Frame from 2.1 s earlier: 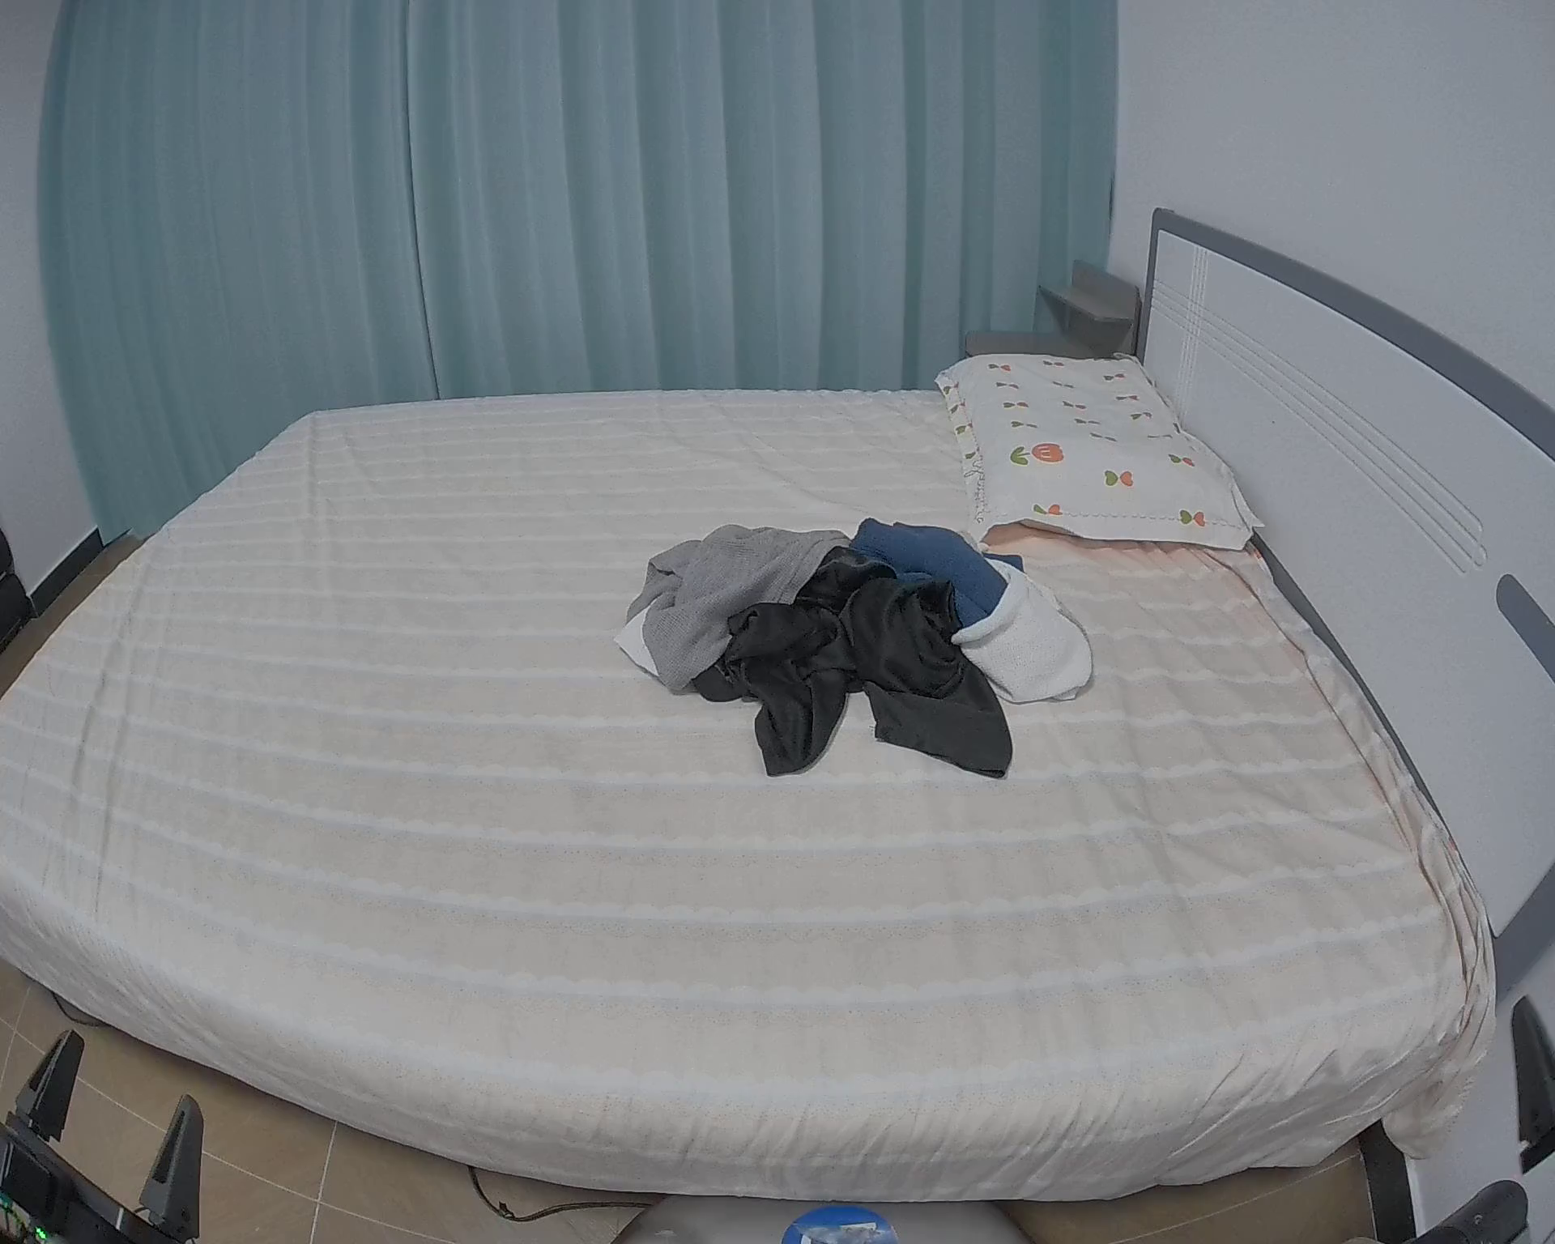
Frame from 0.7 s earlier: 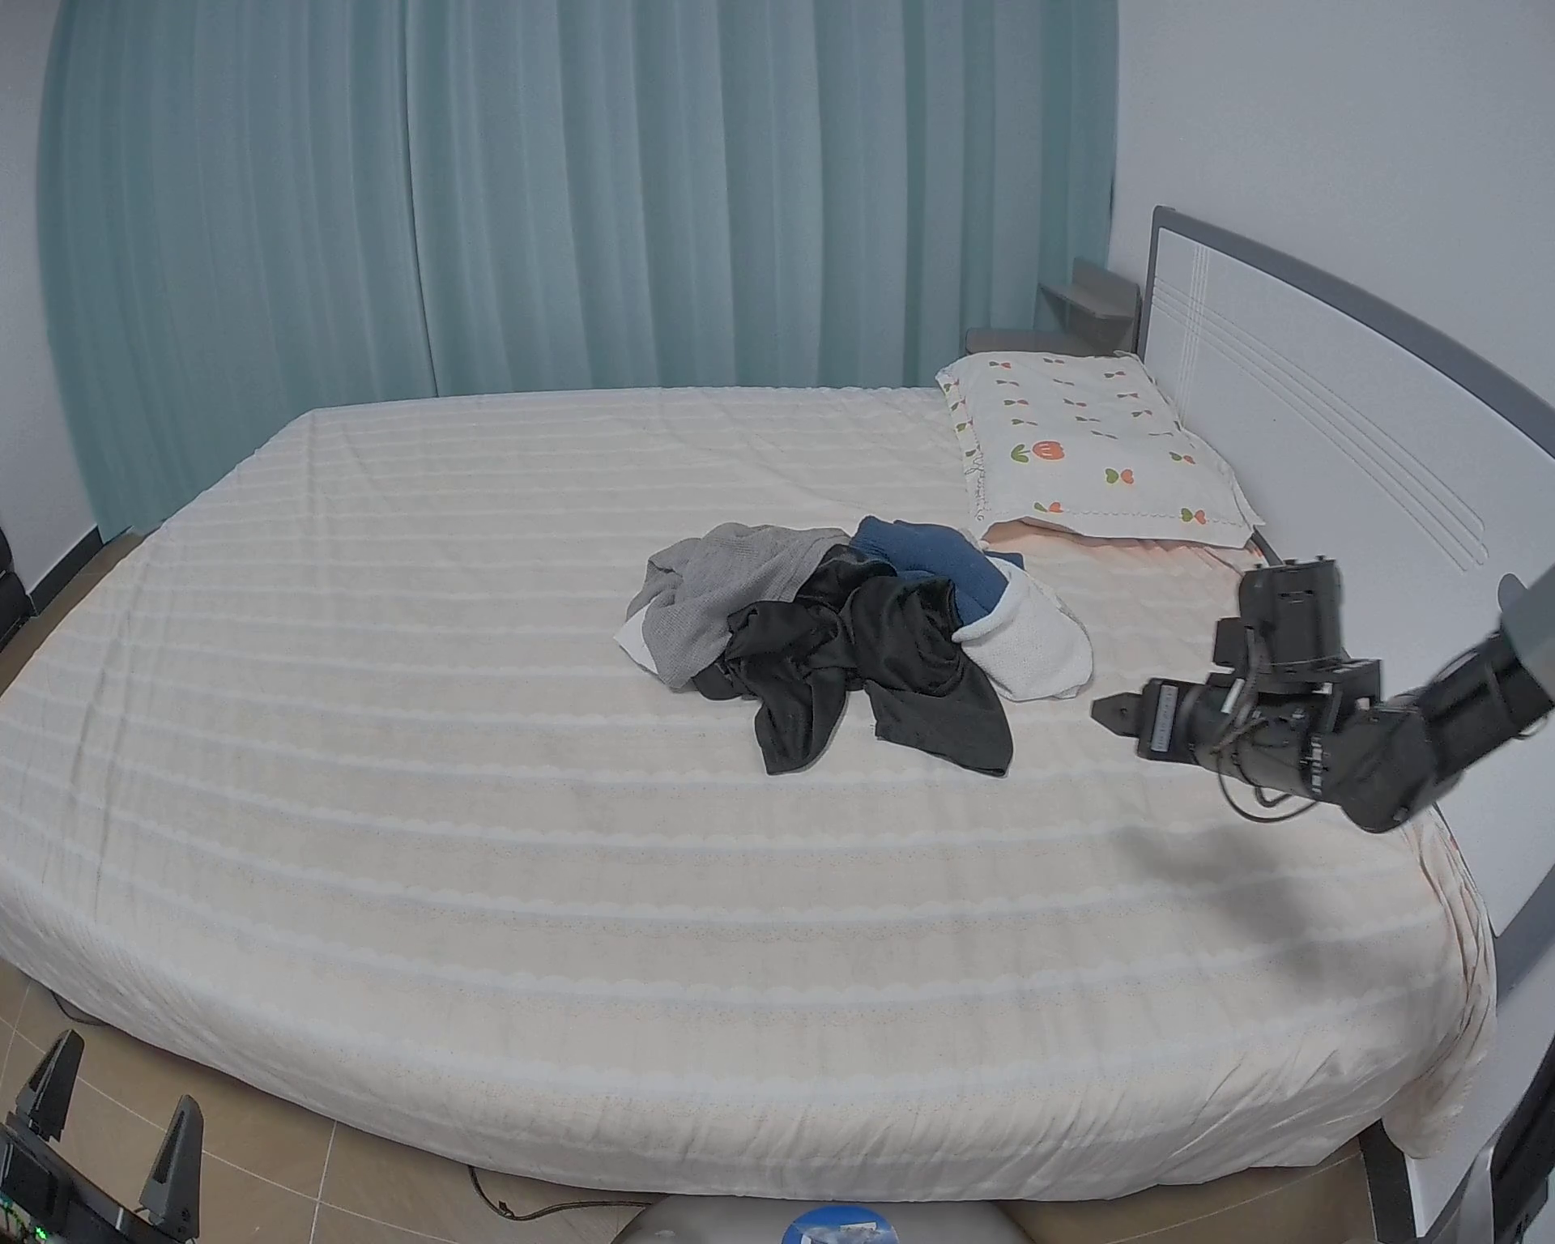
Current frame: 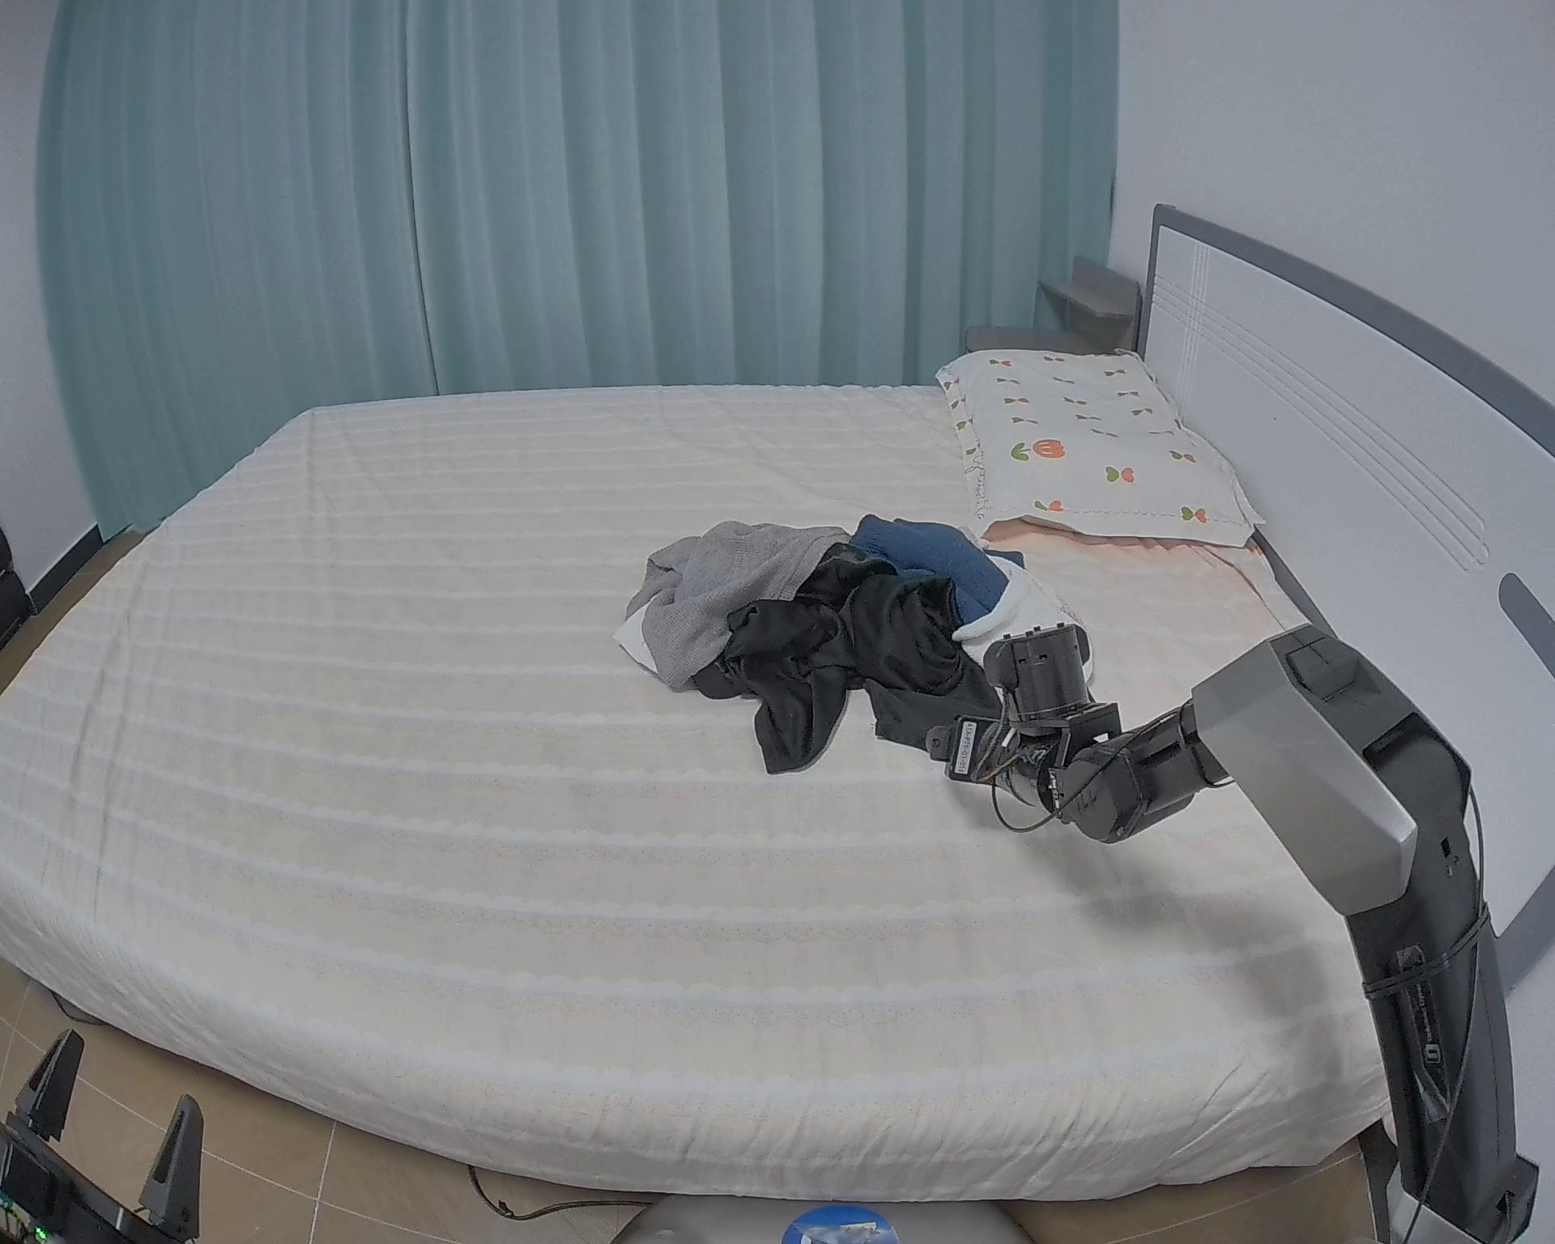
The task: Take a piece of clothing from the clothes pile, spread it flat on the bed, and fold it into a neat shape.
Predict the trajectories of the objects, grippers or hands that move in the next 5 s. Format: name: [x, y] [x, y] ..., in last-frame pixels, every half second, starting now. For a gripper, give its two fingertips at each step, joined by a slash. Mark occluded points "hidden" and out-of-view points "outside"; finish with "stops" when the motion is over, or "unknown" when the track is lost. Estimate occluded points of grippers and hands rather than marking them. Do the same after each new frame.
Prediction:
black shirt: [870, 673] [870, 673] [873, 675] [877, 677] [892, 697] [920, 727] [983, 744] [1015, 741] [1021, 730] [1027, 718] [1039, 713]
robot's left gripper: [80, 1037]/[191, 1101] [80, 1037]/[191, 1101] [80, 1037]/[191, 1101] [80, 1037]/[191, 1101] [80, 1037]/[191, 1101] [82, 1036]/[194, 1103] [21, 960]/[116, 1036] [153, 808]/[257, 871] [456, 788]/[587, 817] [747, 818]/[877, 827] [777, 819]/[894, 802]
robot's right gripper: [941, 725]/[1036, 740] [943, 737]/[1034, 753] [984, 754]/[989, 755] [997, 768]/[1002, 770] [1044, 804]/[1049, 806] [1105, 779]/[1110, 781] [1194, 633]/[1197, 636] [1196, 557]/[1200, 561] [1181, 545]/[1185, 548] [1187, 484]/[1191, 488] [1213, 401]/[1216, 407]

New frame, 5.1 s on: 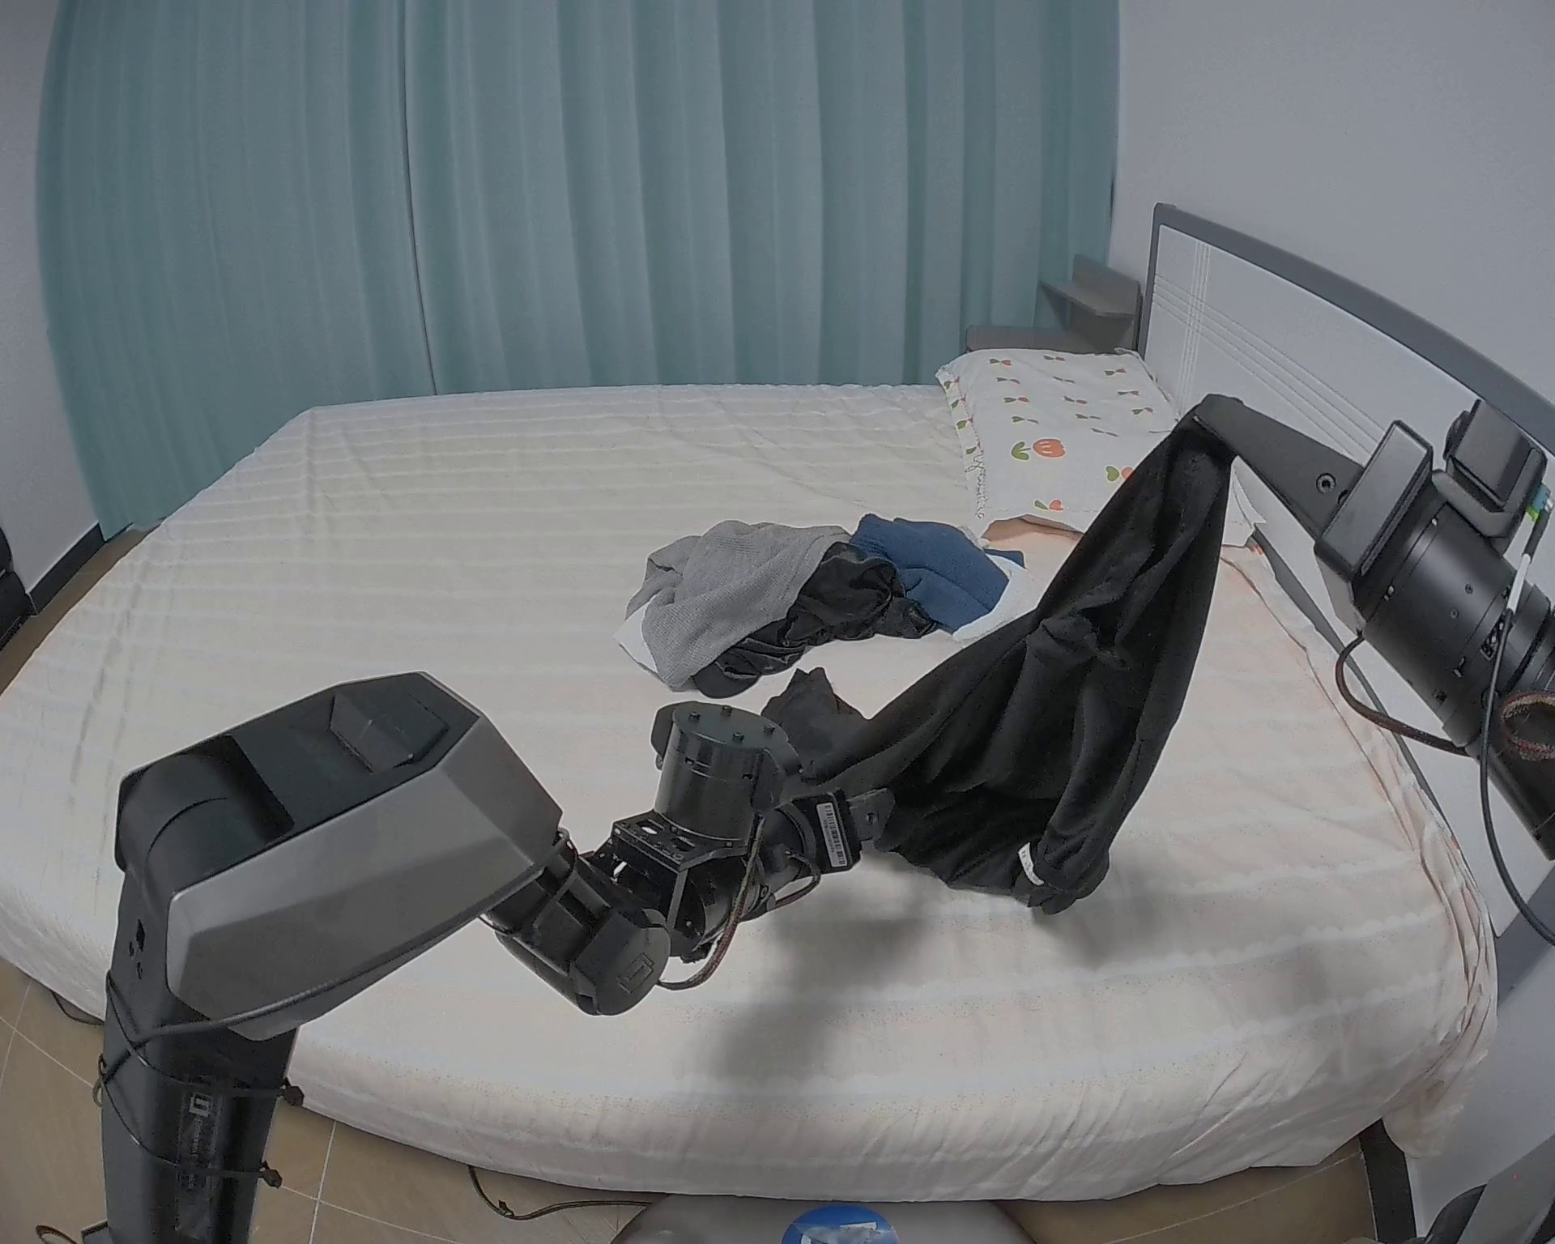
black shirt: [1042, 712] [1052, 702] [1057, 724] [1037, 773] [977, 811] [912, 832] [903, 839] [897, 844] [914, 833] [920, 816] [911, 803]
robot's left gripper: [766, 817]/[879, 796] [761, 802]/[867, 778] [817, 784]/[822, 781] [754, 717]/[760, 714] [656, 580]/[663, 575] [658, 707]/[664, 702] [664, 782]/[670, 777] [651, 759]/[657, 754] [625, 721]/[630, 715] [595, 691]/[600, 684] [584, 680]/[588, 674]
robot's right gripper: [1225, 386]/[1228, 392] [1249, 335]/[1251, 341] [1254, 356]/[1257, 362] [1246, 449]/[1249, 454] [1215, 322]/[1219, 327] [1141, 590]/[1145, 595] [1113, 674]/[1117, 678] [1131, 671]/[1135, 675] [1141, 618]/[1145, 622] [1153, 569]/[1157, 574] [1154, 550]/[1157, 555]

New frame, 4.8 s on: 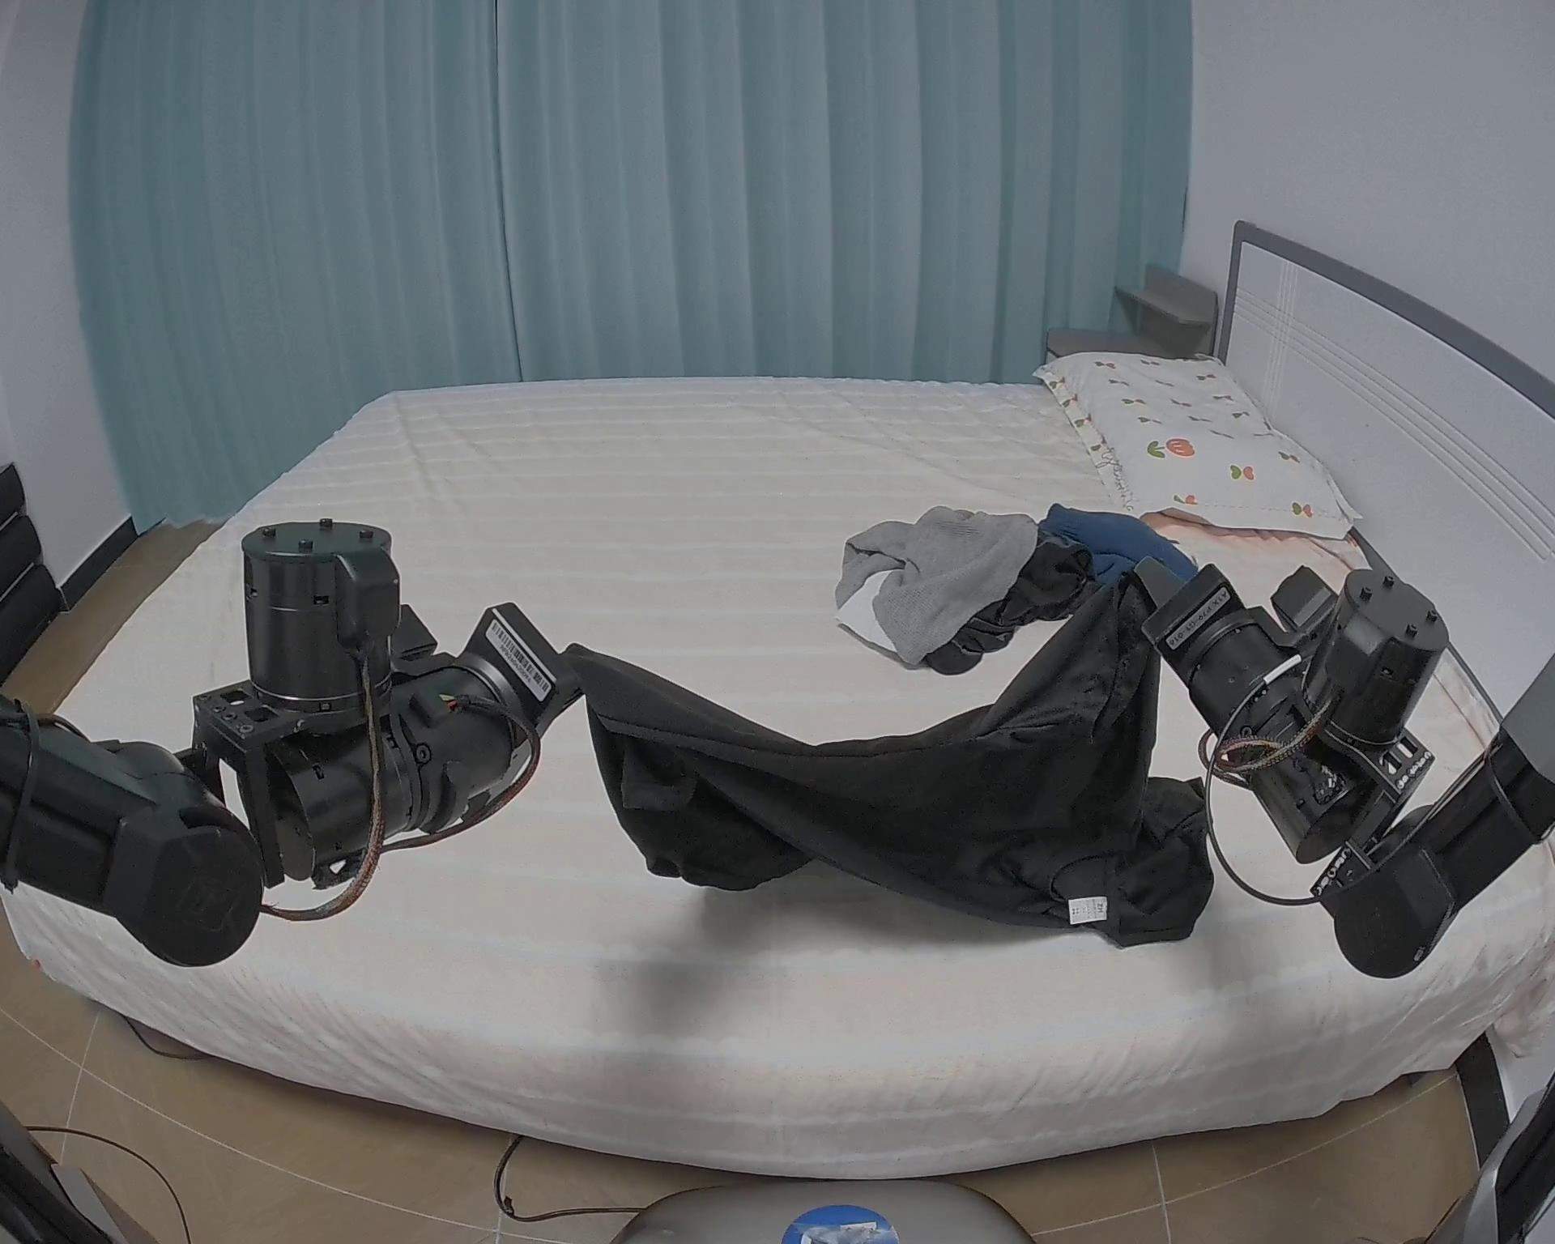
black shirt: [914, 804] [906, 800] [896, 804] [891, 783] [894, 725] [898, 668] [909, 685] [901, 762] [881, 866] [875, 902] [871, 912]
robot's left gripper: [586, 681]/[591, 675] [577, 677]/[582, 670] [558, 660]/[562, 653] [567, 694]/[571, 687] [559, 726]/[564, 719] [477, 538]/[482, 530] [532, 481]/[537, 473] [599, 542]/[603, 536] [653, 659]/[657, 654] [627, 767]/[690, 684] [565, 791]/[641, 722]
robot's right gripper: [1153, 557]/[1156, 561] [1149, 541]/[1152, 545] [1134, 529]/[1137, 534] [1137, 577]/[1140, 581] [1198, 565]/[1202, 570] [1359, 254]/[1361, 262] [1278, 234]/[1282, 240] [1170, 316]/[1174, 321] [1091, 512]/[1096, 515] [1057, 611]/[1132, 664] [1117, 609]/[1190, 666]

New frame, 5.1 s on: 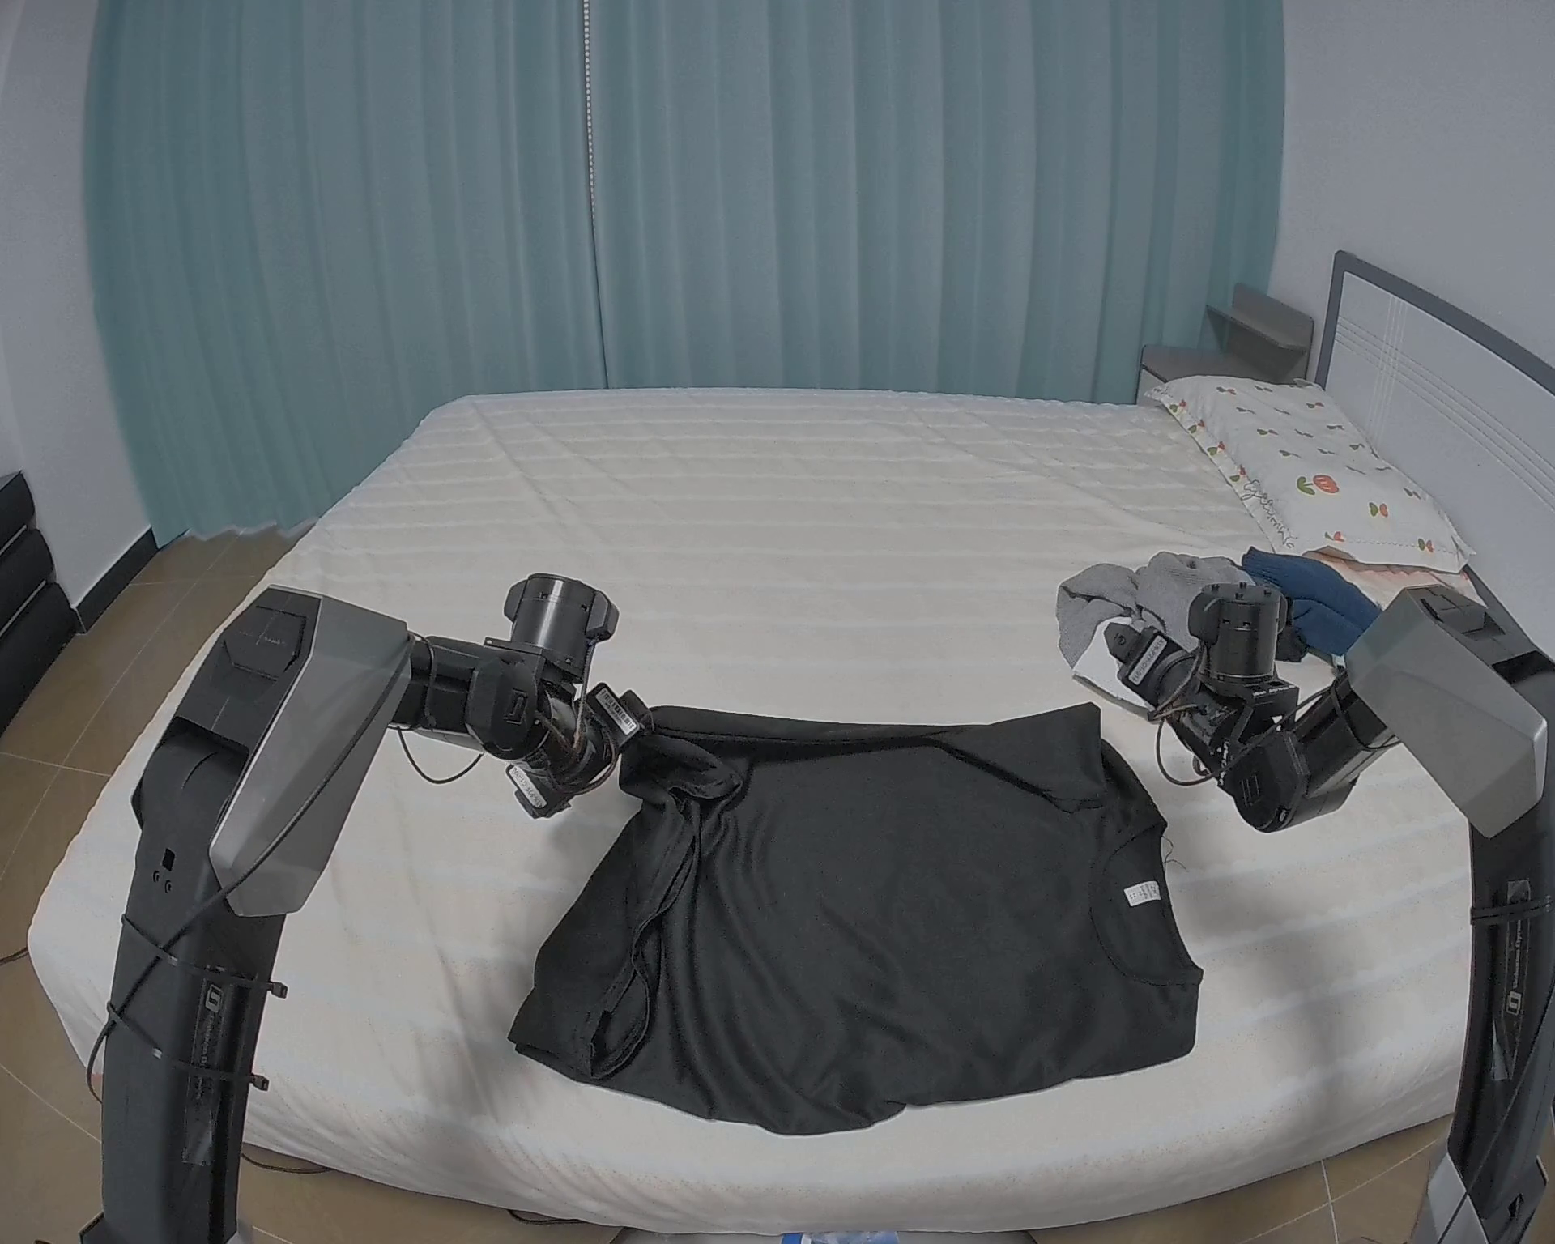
black shirt: [870, 914] [870, 916] [869, 900] [866, 878] [851, 851] [809, 855] [777, 865] [777, 865] [777, 865] [774, 865] [764, 865]
robot's left gripper: [566, 801]/[643, 733] [568, 841]/[653, 774] [538, 863]/[623, 788] [551, 921]/[632, 833] [572, 949]/[652, 857] [555, 941]/[634, 849] [500, 915]/[587, 840] [463, 938]/[559, 881] [441, 946]/[542, 898] [455, 922]/[460, 920] [358, 887]/[364, 885]
robot's right gripper: [1116, 622]/[1189, 678] [1127, 705]/[1197, 767] [1140, 760]/[1209, 822] [1144, 810]/[1214, 868] [1141, 832]/[1207, 895] [1141, 838]/[1207, 900] [1134, 849]/[1202, 910] stops

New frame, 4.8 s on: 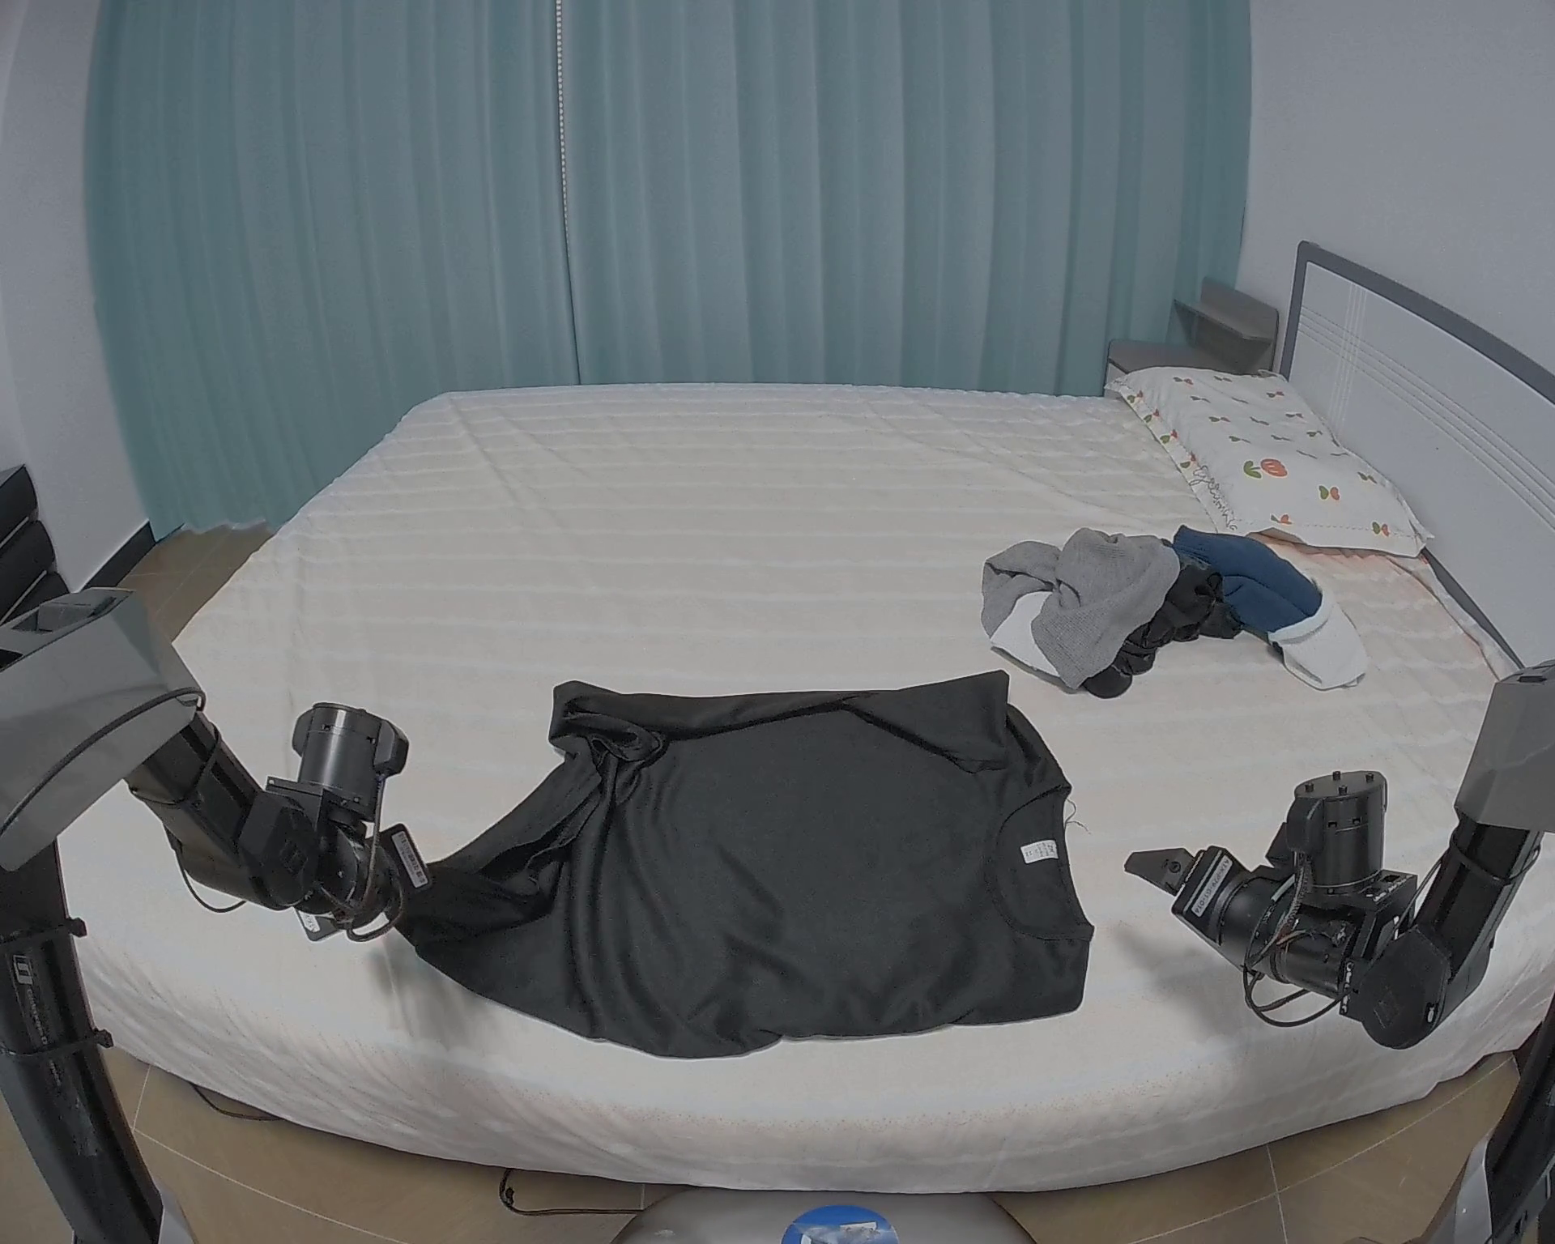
black shirt: [768, 865] [758, 865] [758, 865] [758, 865] [758, 865] [758, 865] [758, 865] [758, 864] [752, 858] [737, 835] [729, 824]
robot's left gripper: [380, 893]/[385, 891] [339, 921]/[344, 919] [327, 935]/[332, 933] [374, 884]/[378, 881] [383, 890]/[461, 832] [398, 899]/[465, 862] [397, 891]/[402, 889] [404, 876]/[409, 873] [405, 883]/[410, 880] [397, 892]/[401, 889] [398, 900]/[402, 896]
robot's right gripper: [1135, 851]/[1204, 911] [1127, 856]/[1197, 915] [1058, 873]/[1135, 922] [1051, 895]/[1130, 940] [1049, 899]/[1129, 942] [1045, 905]/[1127, 946] [1049, 910]/[1132, 948] [1042, 910]/[1112, 937] [1063, 873]/[1068, 875] [1056, 738]/[1060, 741] [1015, 714]/[1055, 740]

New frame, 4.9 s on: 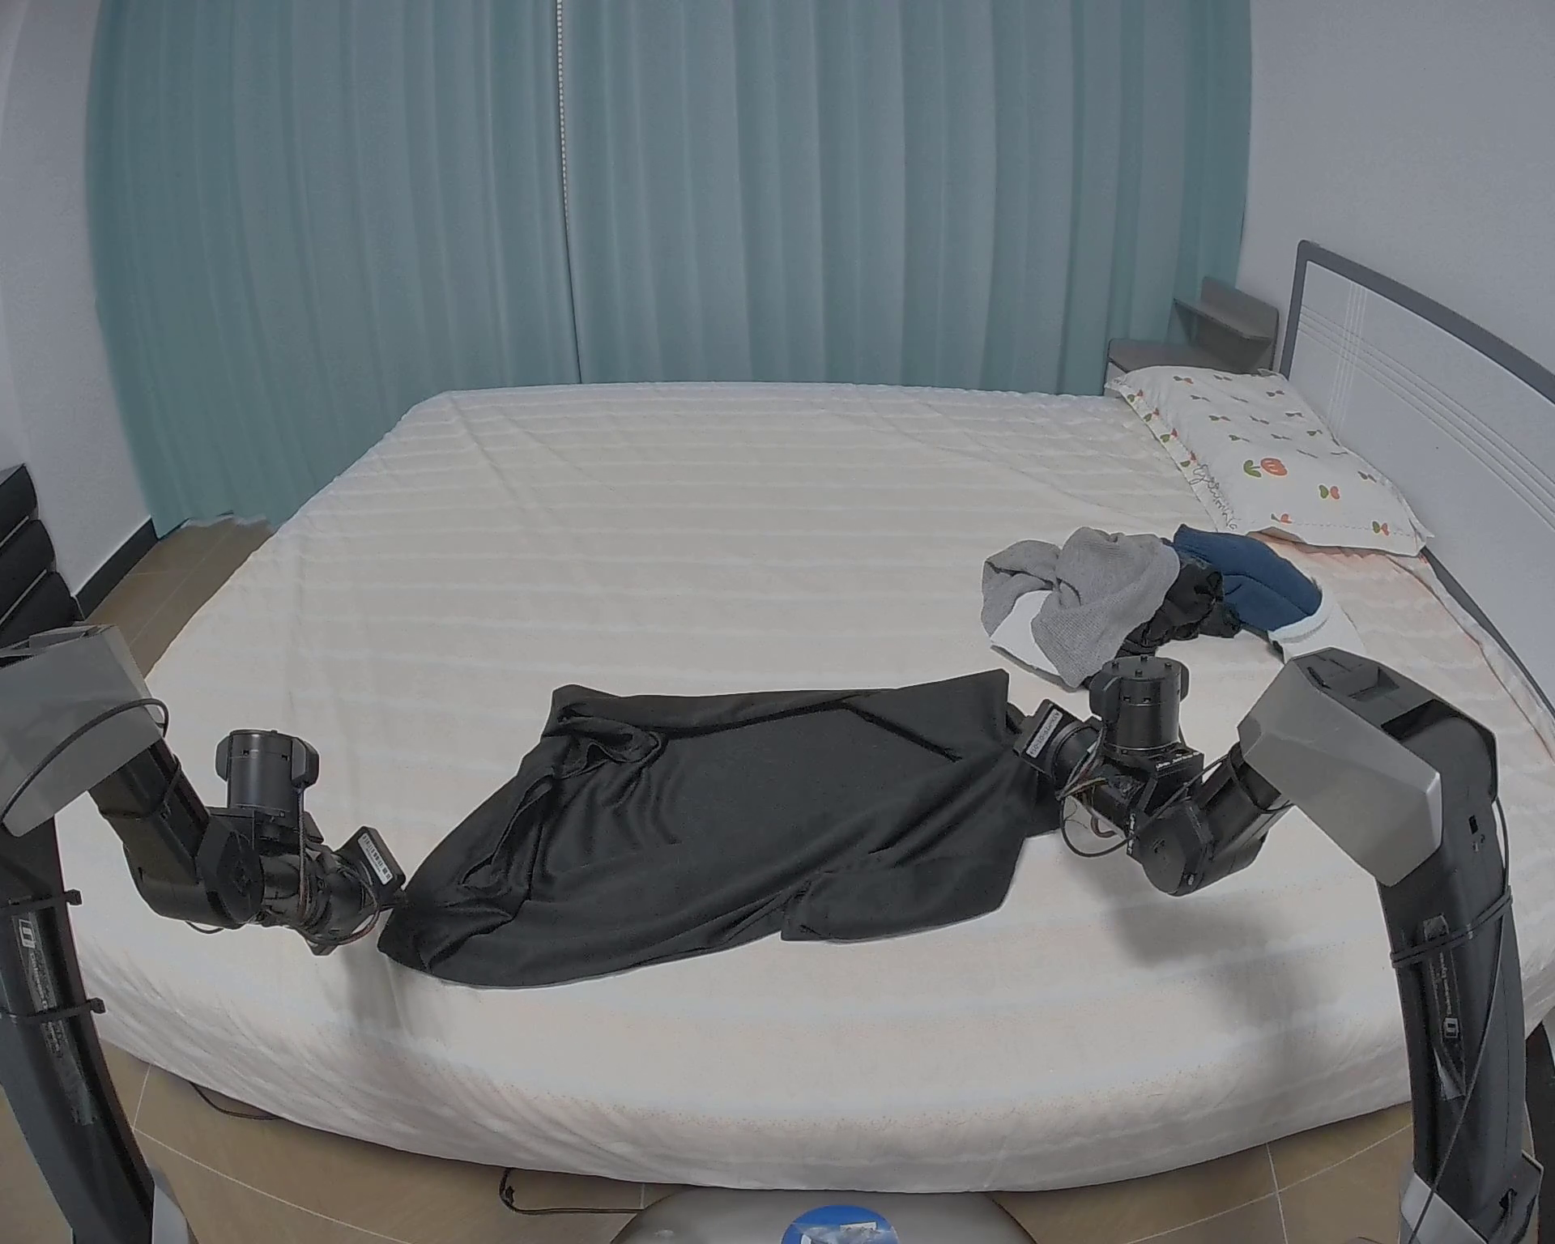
black shirt: [729, 824] [729, 824] [729, 824] [734, 826] [758, 836] [780, 852] [785, 855] [785, 855] [796, 872] [810, 894] [819, 906]
robot's left gripper: [398, 899]/[402, 896] [400, 901]/[404, 898] [401, 905]/[405, 902] [401, 905]/[404, 902] [402, 917]/[406, 914] [433, 938]/[437, 935] [419, 943]/[496, 879] [443, 947]/[531, 896] [461, 948]/[467, 945] [402, 984]/[408, 982] [382, 1024]/[402, 1021]
robot's right gripper: [1033, 712]/[1048, 722] [1008, 746]/[1081, 790] [950, 833]/[1032, 870] [976, 860]/[981, 862] [1051, 904]/[1056, 906] [1114, 961]/[1119, 963] [1113, 960]/[1118, 963] [1112, 961]/[1117, 963] [1117, 967]/[1121, 969] [1141, 1010]/[1146, 1011] [1135, 1045]/[1152, 1048]

